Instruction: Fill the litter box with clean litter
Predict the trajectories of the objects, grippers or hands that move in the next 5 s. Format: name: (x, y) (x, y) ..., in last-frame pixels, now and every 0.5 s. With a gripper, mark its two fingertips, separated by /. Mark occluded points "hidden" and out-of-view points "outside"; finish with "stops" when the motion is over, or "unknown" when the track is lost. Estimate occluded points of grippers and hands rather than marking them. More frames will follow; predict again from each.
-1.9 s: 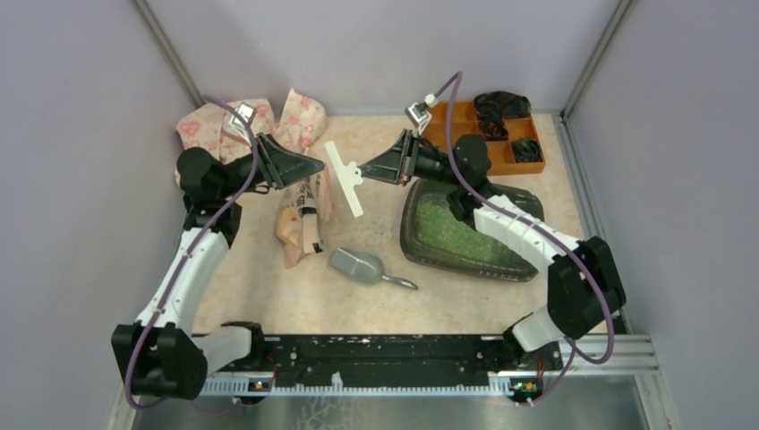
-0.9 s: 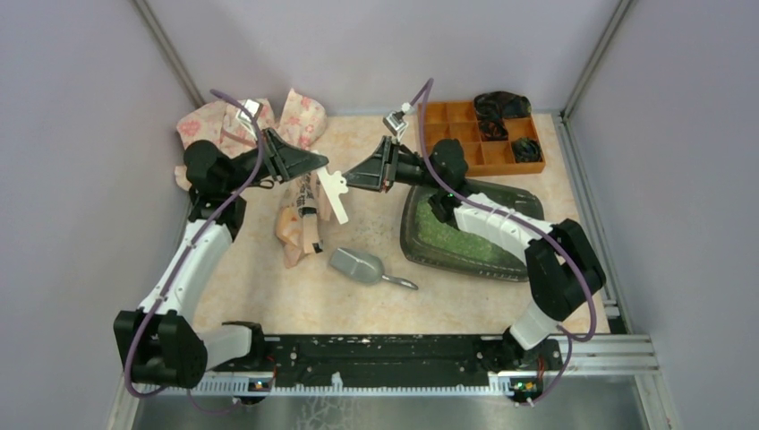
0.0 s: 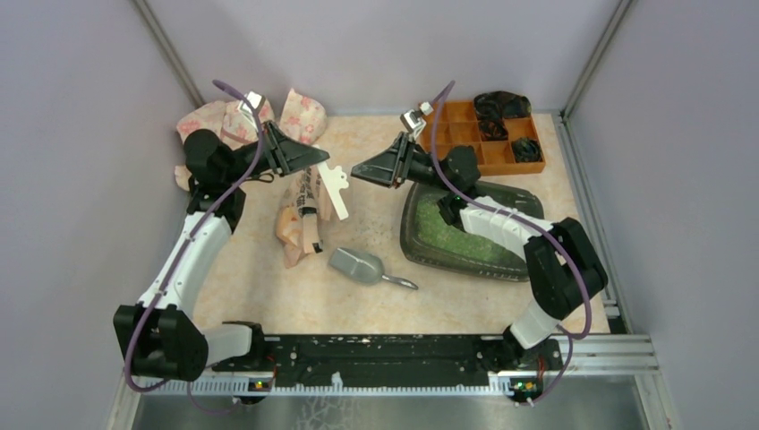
white bag clip: (332, 183) (332, 184) (331, 184) (327, 185) (327, 182) (328, 178) (323, 172) (320, 169) (316, 171) stops
robot's left gripper: (328, 153)/(328, 153) (330, 155)/(330, 155) (330, 157)/(330, 156) (330, 158)/(330, 156) (326, 141)/(328, 137) (289, 135)/(295, 128) (297, 153)/(300, 146) (306, 155)/(306, 149) (318, 155)/(318, 153) stops
robot's right gripper: (352, 168)/(351, 170) (344, 177)/(344, 179) (343, 179)/(343, 180) (340, 179)/(341, 179) (337, 178)/(339, 178) (340, 174)/(343, 175) (337, 163)/(337, 165) (333, 164)/(333, 167) (326, 169)/(327, 171) stops

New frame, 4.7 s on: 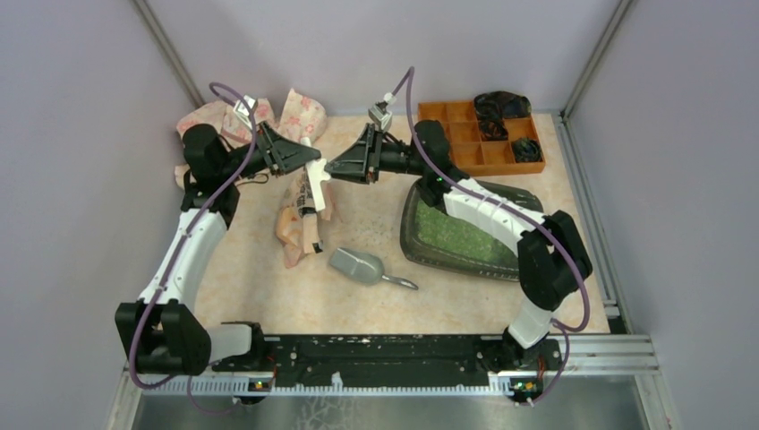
white bag clip: (315, 173) (314, 175) (313, 177) (316, 178) (318, 178) (337, 176) (370, 159) stops
robot's left gripper: (320, 153)/(320, 152) (323, 153)/(324, 152) (320, 152)/(324, 145) (285, 136)/(285, 136) (283, 196)/(283, 196) (273, 206)/(294, 191) (302, 227)/(335, 216) (285, 232)/(316, 221) (283, 234)/(310, 224) (295, 224)/(295, 224) (328, 199)/(328, 199)
robot's right gripper: (324, 168)/(326, 172) (322, 170)/(324, 174) (320, 174)/(321, 177) (320, 150)/(325, 152) (313, 178)/(320, 179) (336, 174)/(342, 175) (373, 154)/(379, 155) (372, 163)/(377, 164) (370, 164)/(375, 165) (370, 165)/(375, 166) (381, 161)/(386, 162)

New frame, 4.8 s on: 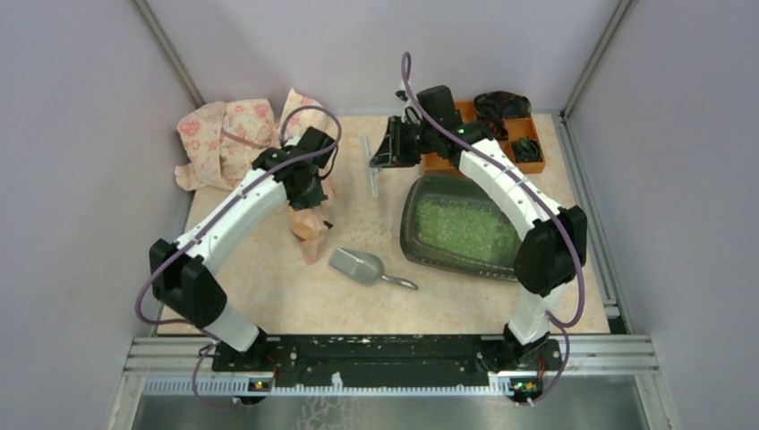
white bag clip: (371, 165) (369, 160) (368, 154) (363, 154) (354, 165) (347, 172) (343, 177) (344, 177) (346, 179) (350, 169) (356, 145)
peach printed litter bag: (311, 209) (322, 206) (334, 202) (342, 200) stops
robot's left gripper: (311, 205)/(311, 205) (354, 203)/(354, 203) (347, 190)/(371, 185) (298, 153)/(320, 147) (302, 159)/(330, 151) (317, 148)/(330, 144) (322, 143)/(325, 142) (323, 144)/(325, 143) (314, 146)/(330, 141) (304, 133)/(321, 124) (321, 148)/(330, 138)
robot's right gripper: (374, 164)/(379, 164) (392, 154)/(397, 154) (389, 150)/(395, 150) (361, 157)/(366, 156) (351, 171)/(358, 169) (348, 173)/(354, 171) (341, 178)/(348, 175) (341, 173)/(347, 171) (342, 176)/(348, 173) (337, 172)/(344, 170) (363, 141)/(367, 142)

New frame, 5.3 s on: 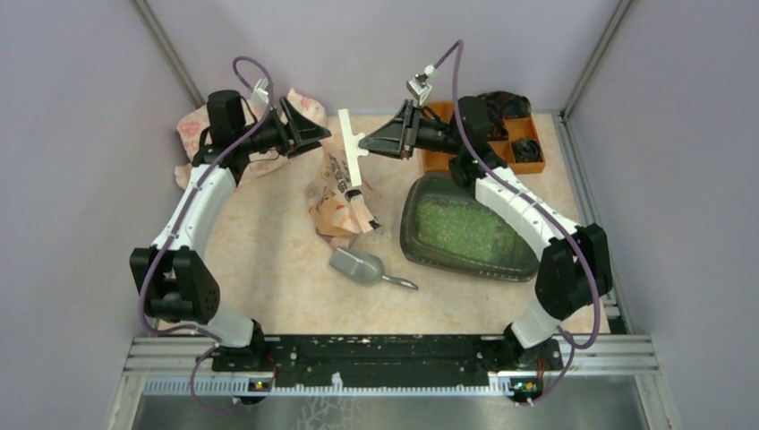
white bag clip: (351, 147) (341, 124) (346, 164) (351, 174) (349, 169) (345, 166) (341, 164) (339, 169) (356, 170) (377, 185) (381, 273)
robot's left gripper: (320, 142)/(329, 132) (305, 122)/(318, 112) (297, 144)/(311, 136) (301, 156)/(314, 148) (302, 154)/(315, 146) (302, 152)/(315, 145) (302, 152)/(314, 145) (302, 152)/(314, 145) (297, 146)/(313, 138) (304, 144)/(329, 134) (295, 149)/(323, 139)
robot's right gripper: (360, 142)/(361, 144) (354, 116)/(356, 119) (345, 169)/(351, 167) (353, 175)/(359, 173) (339, 155)/(345, 154) (329, 137)/(335, 135) (328, 137)/(334, 135) (332, 154)/(338, 152) (349, 166)/(355, 163) (375, 177)/(381, 175) (378, 271)/(382, 267)

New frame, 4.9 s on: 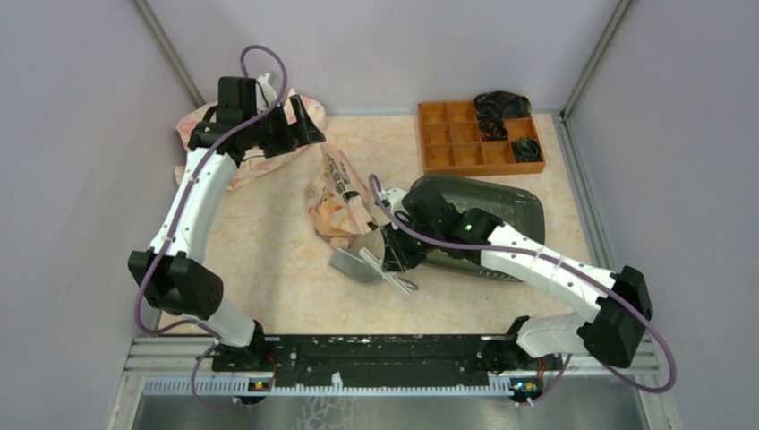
white bag clip: (384, 271) (361, 290) (356, 295) stops
peach printed litter bag: (340, 200) (340, 200) (341, 202) (342, 204) (343, 203) (343, 203) (344, 199) (346, 194) (348, 189) stops
robot's left gripper: (296, 147)/(324, 138) (289, 161)/(317, 151) (276, 159)/(304, 147) (265, 162)/(292, 149) (261, 165)/(289, 151) (256, 164)/(284, 149) (258, 163)/(285, 149) (261, 169)/(288, 155) (303, 188)/(333, 182) (326, 207)/(358, 205) (333, 209)/(352, 208)
robot's right gripper: (384, 266)/(389, 263) (353, 293)/(360, 286) (319, 237)/(336, 221) (310, 189)/(329, 174) (329, 172)/(348, 159) (324, 160)/(342, 149) (333, 174)/(334, 173) (356, 159)/(356, 159) (346, 145)/(347, 145) stops

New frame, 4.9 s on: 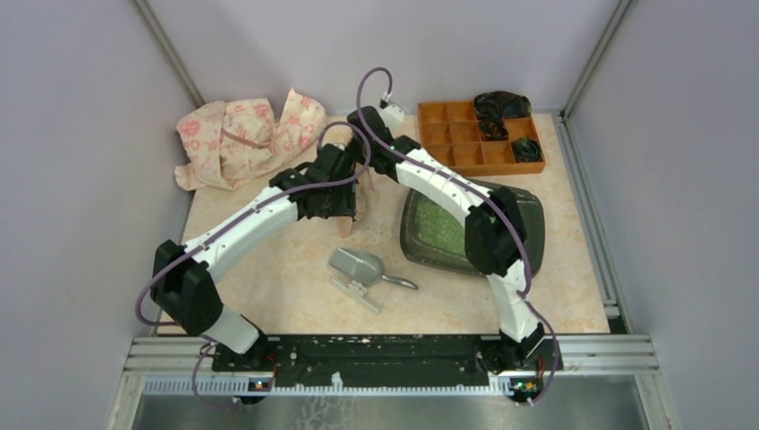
peach printed litter bag: (350, 186) (349, 186) (336, 185) (333, 190) (334, 195) (336, 194) (336, 191) (330, 186) (350, 186) (339, 210) (340, 215)
robot's left gripper: (331, 210)/(351, 209) (344, 203)/(344, 203) (324, 176)/(324, 176) (295, 185)/(295, 185) (298, 190)/(298, 190) (300, 187)/(300, 187) (300, 183)/(300, 183) (291, 164)/(291, 164) (246, 142)/(273, 137) (270, 165)/(298, 156) (296, 179)/(317, 161)
robot's right gripper: (350, 148)/(350, 148) (352, 147)/(352, 147) (352, 143)/(352, 143) (351, 159)/(360, 160) (356, 154)/(364, 137) (345, 154)/(346, 133) (342, 183)/(340, 168) (339, 171)/(339, 171) (347, 168)/(347, 168) (336, 186)/(336, 186) (335, 194)/(336, 193)

